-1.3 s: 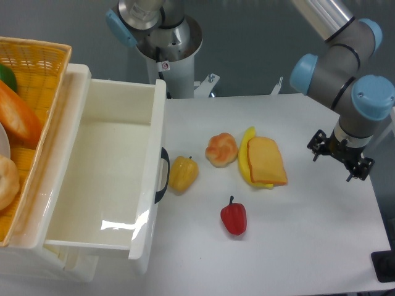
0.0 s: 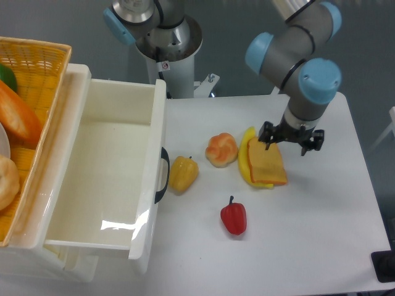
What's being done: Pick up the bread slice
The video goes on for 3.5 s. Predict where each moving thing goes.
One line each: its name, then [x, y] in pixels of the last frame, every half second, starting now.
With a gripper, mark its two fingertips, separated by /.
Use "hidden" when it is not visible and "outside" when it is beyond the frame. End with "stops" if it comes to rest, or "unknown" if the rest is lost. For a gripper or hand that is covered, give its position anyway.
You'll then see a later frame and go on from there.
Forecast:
bread slice: [267, 161] [267, 161] [267, 161] [268, 162] [272, 167] [290, 178] [316, 186] [335, 190]
gripper: [302, 150]/[269, 144] [280, 163]/[248, 161] [273, 170]/[245, 168] [268, 171]/[248, 170] [261, 171]/[259, 171] [277, 175]/[276, 175] [314, 175]/[314, 175] [329, 175]/[329, 175]

